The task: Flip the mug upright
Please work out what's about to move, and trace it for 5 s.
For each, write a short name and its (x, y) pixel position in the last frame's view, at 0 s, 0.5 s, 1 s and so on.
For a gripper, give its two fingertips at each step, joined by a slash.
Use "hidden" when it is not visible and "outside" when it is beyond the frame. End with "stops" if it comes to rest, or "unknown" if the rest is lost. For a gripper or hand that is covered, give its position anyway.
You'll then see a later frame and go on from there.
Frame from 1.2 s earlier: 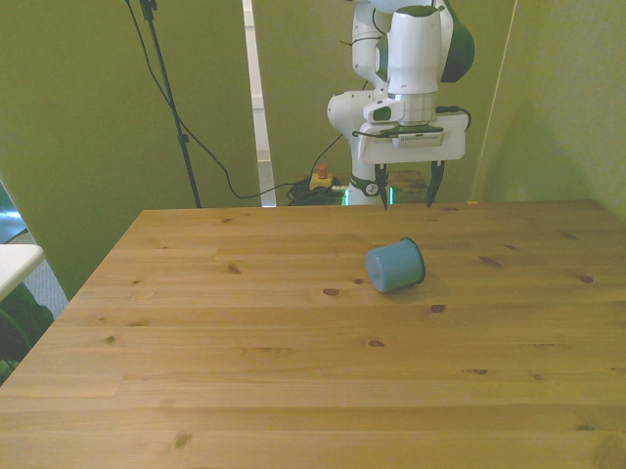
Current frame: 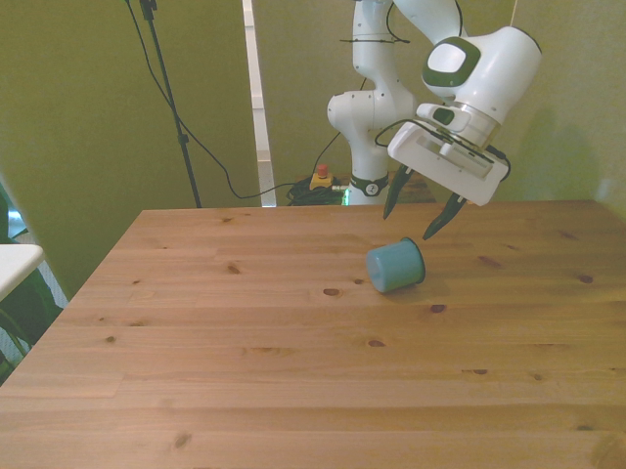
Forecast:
blue enamel mug: (395, 266) (389, 267) (380, 269) (376, 270) (374, 270) (368, 271) (365, 271) (378, 266) (391, 262) (405, 262) (420, 270)
gripper: (387, 216)/(424, 234) (379, 220)/(409, 247) (357, 218)/(383, 250) (347, 230)/(373, 262) (339, 232)/(365, 264) (345, 243)/(361, 263) (351, 250)/(357, 257) (352, 251)/(352, 251) (365, 229)/(365, 229) (412, 239)/(412, 239) (413, 255)/(413, 255)

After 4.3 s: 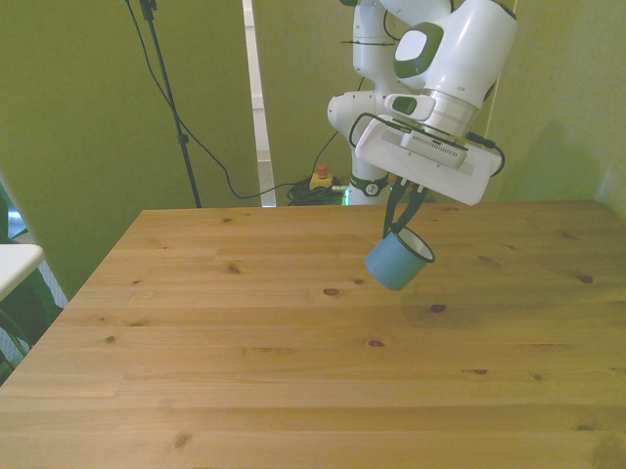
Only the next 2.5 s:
blue enamel mug: (399, 259) (414, 267) (428, 274) (432, 280) stops
gripper: (391, 236)/(391, 236) (424, 244)/(424, 244) (410, 262)/(410, 262) (407, 268)/(407, 268) (404, 270)/(405, 270) (399, 263)/(412, 262)

